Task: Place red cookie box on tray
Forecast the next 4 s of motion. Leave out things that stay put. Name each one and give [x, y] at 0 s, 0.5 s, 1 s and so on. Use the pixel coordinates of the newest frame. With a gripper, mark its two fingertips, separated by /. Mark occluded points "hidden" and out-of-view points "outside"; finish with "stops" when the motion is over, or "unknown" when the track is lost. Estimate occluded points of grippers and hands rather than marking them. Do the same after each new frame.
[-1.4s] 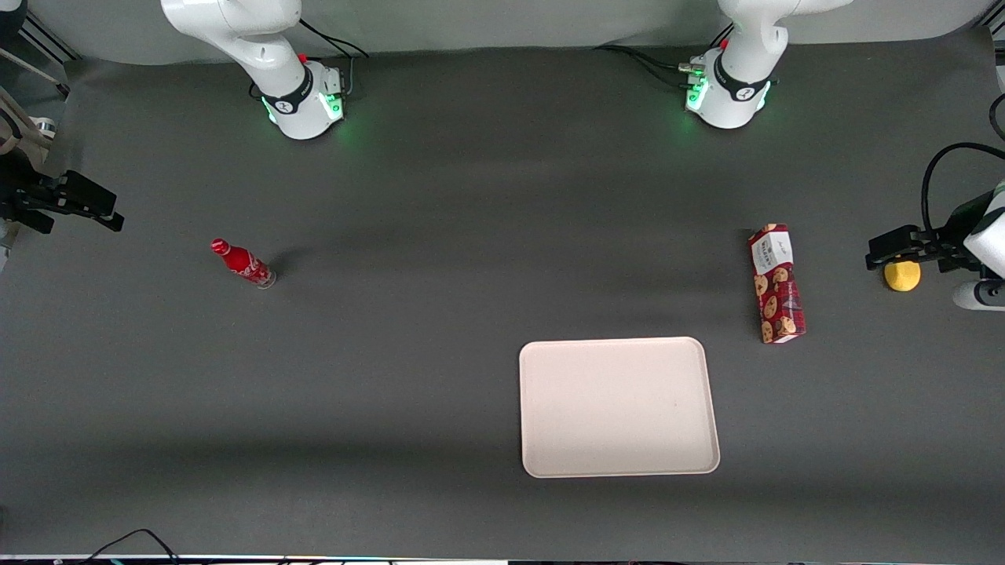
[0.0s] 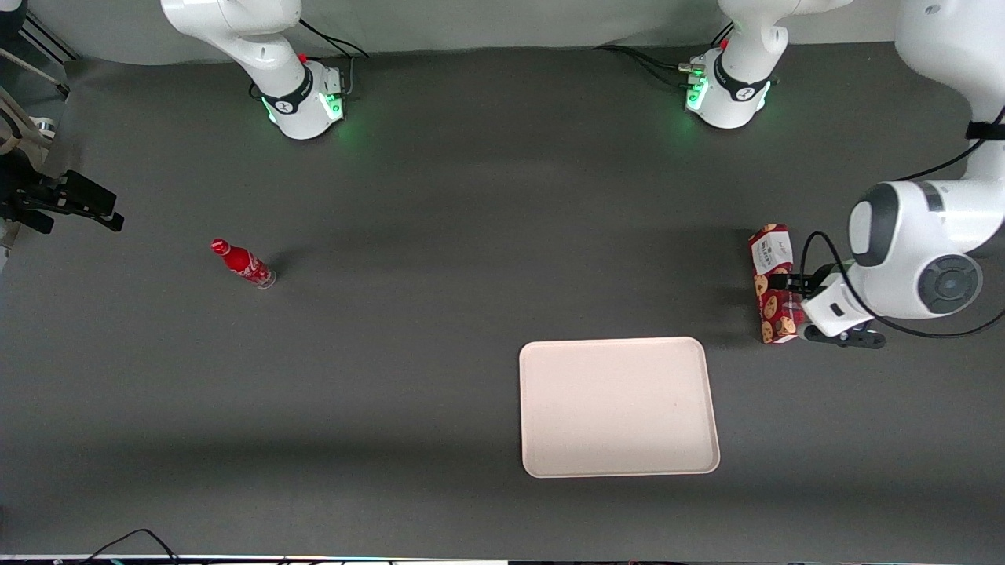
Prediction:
red cookie box: [776, 284] [776, 284] [802, 292] [836, 308] [741, 359] [709, 398] [703, 406] stops
gripper: [773, 284]/[819, 289] [759, 279]/[790, 284] [782, 284]/[786, 285] [829, 302]/[835, 302] [731, 351]/[737, 350] [701, 393]/[706, 393] [694, 400]/[722, 399] [751, 347]/[807, 345] [843, 253]/[907, 252]

